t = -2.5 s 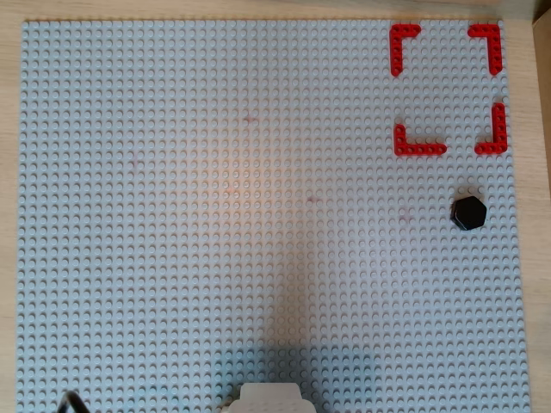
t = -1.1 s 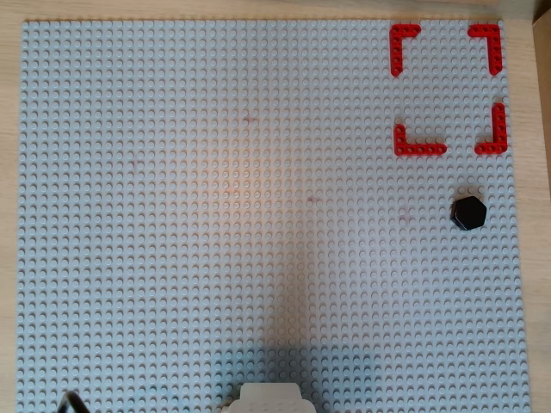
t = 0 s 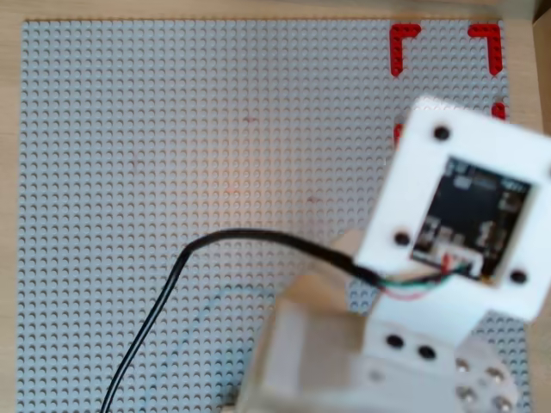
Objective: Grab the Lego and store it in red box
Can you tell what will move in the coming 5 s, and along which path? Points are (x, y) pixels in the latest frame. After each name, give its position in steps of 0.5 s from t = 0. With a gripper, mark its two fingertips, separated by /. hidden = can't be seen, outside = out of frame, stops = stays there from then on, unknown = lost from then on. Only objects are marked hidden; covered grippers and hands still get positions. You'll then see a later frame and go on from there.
white robot gripper: (355, 232)/(381, 241) (424, 228)/(460, 241) (472, 221)/(519, 241) (453, 211)/(504, 231) (440, 202)/(494, 223) (443, 203)/(492, 220) (446, 204)/(486, 216) (446, 204)/(481, 214) (451, 208)/(487, 217) (465, 220)/(503, 229) (479, 232)/(518, 241)

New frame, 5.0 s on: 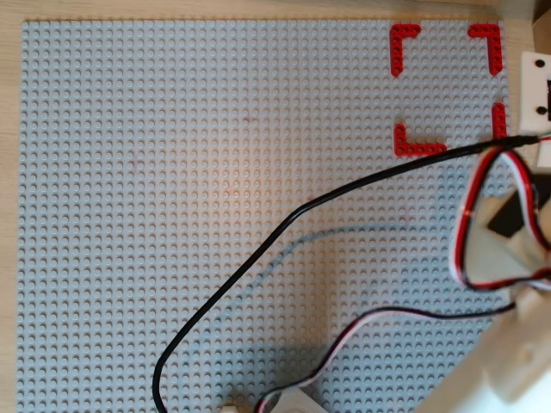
black hexagonal Lego piece: hidden hidden hidden hidden hidden (462, 81) (452, 104) (443, 122) stops
white robot gripper: (479, 232)/(518, 241) (441, 186)/(481, 198) (447, 114)/(484, 126) (440, 75)/(474, 87) (440, 61)/(473, 73) (441, 54)/(481, 69) (448, 45)/(490, 61) (455, 81)/(499, 97) (401, 218)/(439, 231) (312, 331)/(337, 340) outside

